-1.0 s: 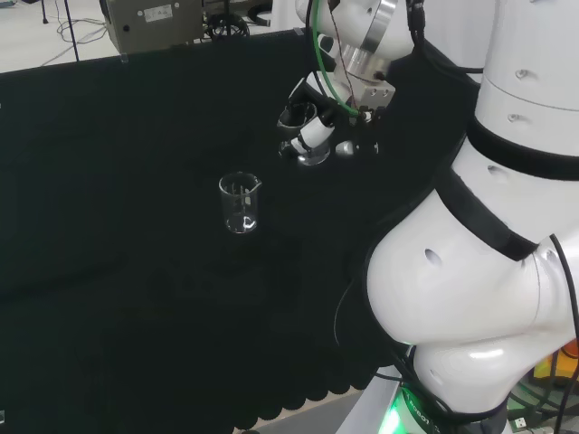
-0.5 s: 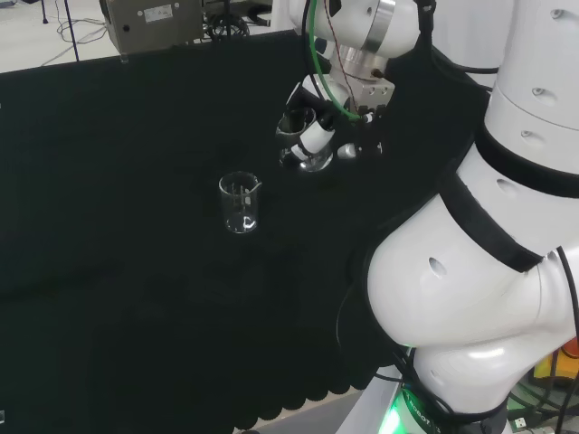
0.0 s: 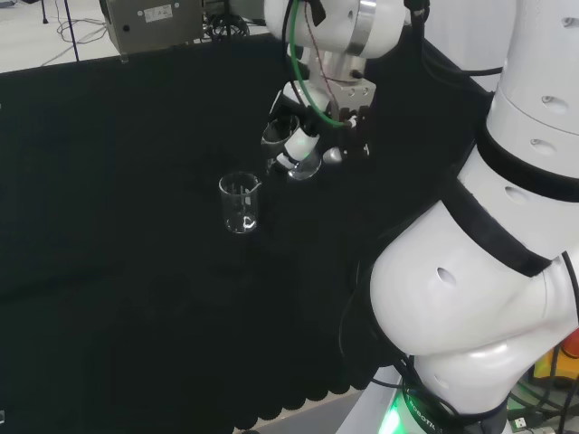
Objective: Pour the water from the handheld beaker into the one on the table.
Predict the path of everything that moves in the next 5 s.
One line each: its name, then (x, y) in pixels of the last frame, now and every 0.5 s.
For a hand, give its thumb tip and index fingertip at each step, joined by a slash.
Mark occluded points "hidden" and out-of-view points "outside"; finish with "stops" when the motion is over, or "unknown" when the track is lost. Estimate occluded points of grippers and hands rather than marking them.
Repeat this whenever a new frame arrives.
clear glass beaker: (291, 148) (290, 165) (281, 167) (274, 168) (273, 165) (272, 165) (269, 165) (267, 165) stops
black and white robot hand: (273, 169)/(270, 133) (275, 190)/(271, 151) (271, 194)/(265, 155) (267, 196)/(260, 158) (266, 195)/(259, 157) (266, 194)/(258, 157) (264, 195)/(255, 159) (262, 195)/(252, 159) stops

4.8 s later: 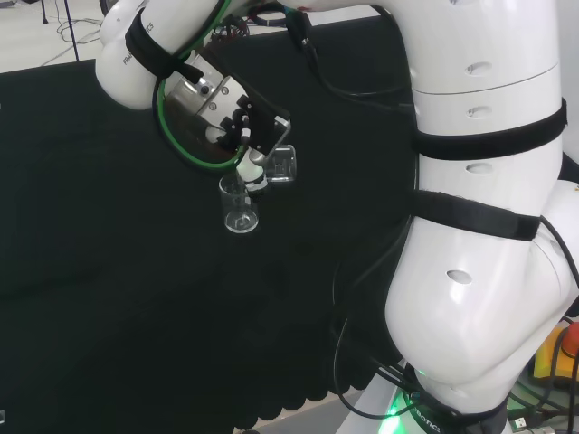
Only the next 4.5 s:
clear glass beaker: (263, 165) (262, 165) (261, 165) (260, 164) (259, 162) (259, 161) (262, 163) (260, 164) (258, 161) (259, 153)
black and white robot hand: (259, 196)/(249, 161) (258, 196)/(248, 161) (256, 195)/(247, 161) (256, 195)/(246, 160) (255, 194)/(245, 159) (254, 193)/(244, 158) (259, 194)/(248, 159) (256, 195)/(245, 161) (251, 194)/(244, 157) (249, 188)/(246, 147)

